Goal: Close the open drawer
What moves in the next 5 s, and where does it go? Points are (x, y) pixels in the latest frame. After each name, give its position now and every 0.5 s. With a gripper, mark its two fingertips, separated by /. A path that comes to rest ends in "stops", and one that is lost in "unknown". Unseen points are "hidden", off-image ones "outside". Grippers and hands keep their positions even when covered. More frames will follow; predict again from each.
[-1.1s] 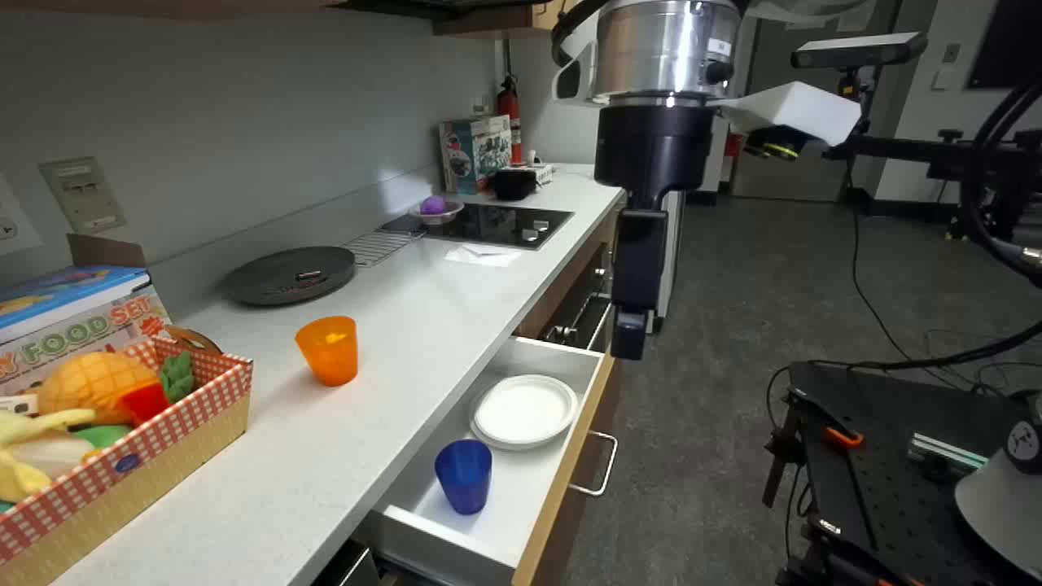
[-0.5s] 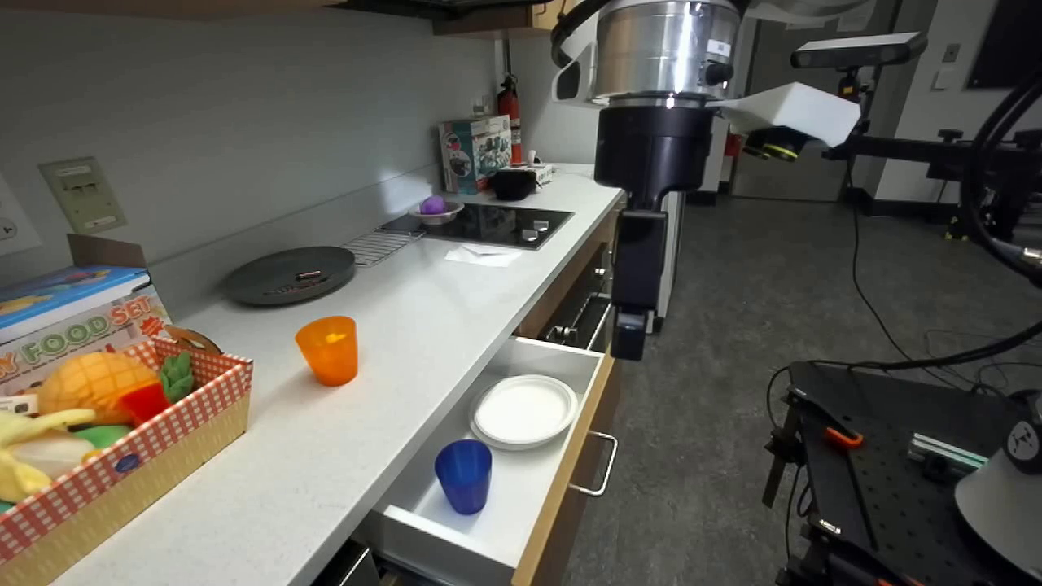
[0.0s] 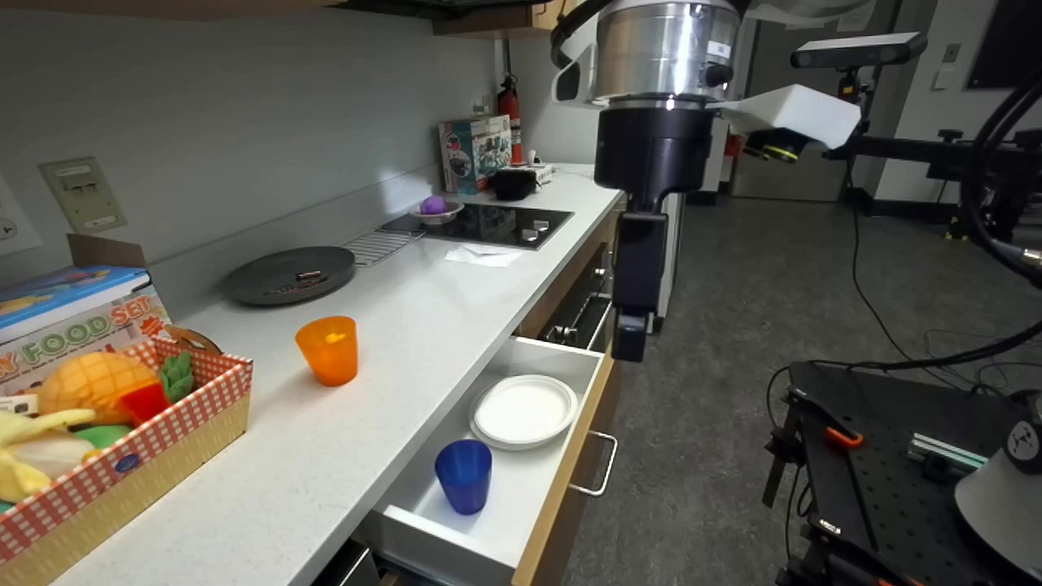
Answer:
wooden drawer with metal handle: (508, 466) (508, 466) (508, 466) (508, 466) (508, 466) (508, 466) (508, 466) (508, 466) (505, 465) (485, 464) (465, 461)
blue plastic cup: (464, 475) (464, 475) (464, 475) (464, 475) (464, 475) (464, 475) (464, 475) (464, 475) (460, 474) (430, 465) hidden
white plate: (524, 410) (524, 410) (524, 410) (524, 410) (524, 410) (524, 410) (524, 410) (524, 410) (521, 409) (494, 403) hidden
gripper: (628, 311)/(625, 352) (650, 308)/(647, 352) (664, 291)/(653, 326) (665, 298)/(651, 331) (667, 305)/(652, 338) (671, 357)/(655, 390) (661, 402)/(650, 442) (640, 432)/(630, 478) (607, 430)/(588, 474) (572, 424)/(549, 464) (532, 415)/(504, 453)

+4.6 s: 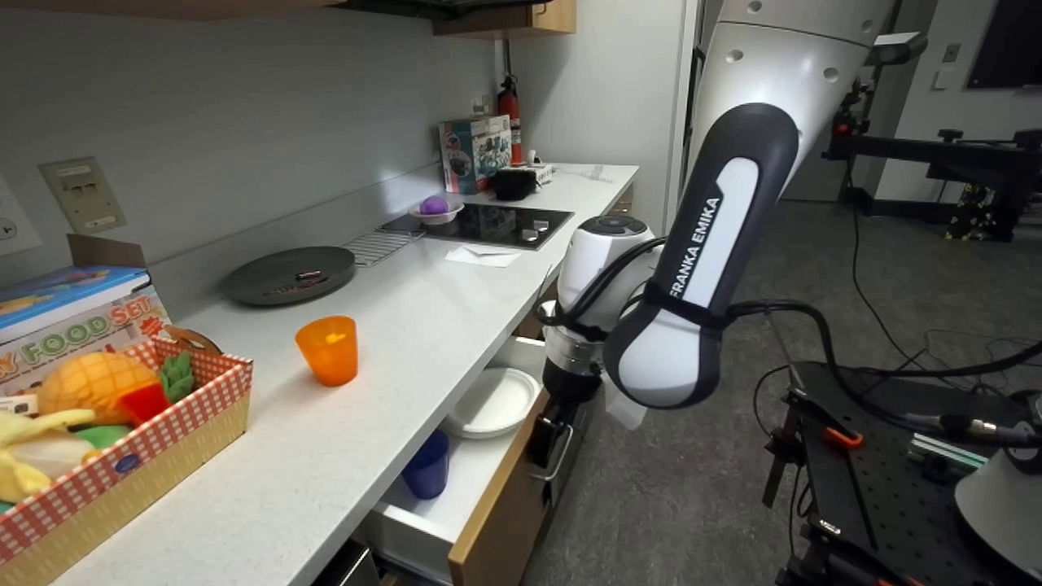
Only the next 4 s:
wooden drawer with metal handle: (479, 462) (462, 461) (456, 453) (450, 444) stops
gripper: (564, 422)/(541, 462) (522, 414)/(493, 451) (479, 411)/(445, 445) (474, 418)/(438, 453) (494, 423)/(461, 461) (530, 390)/(500, 429) (557, 334)/(530, 368) (582, 288)/(559, 315) (583, 289)/(560, 316)

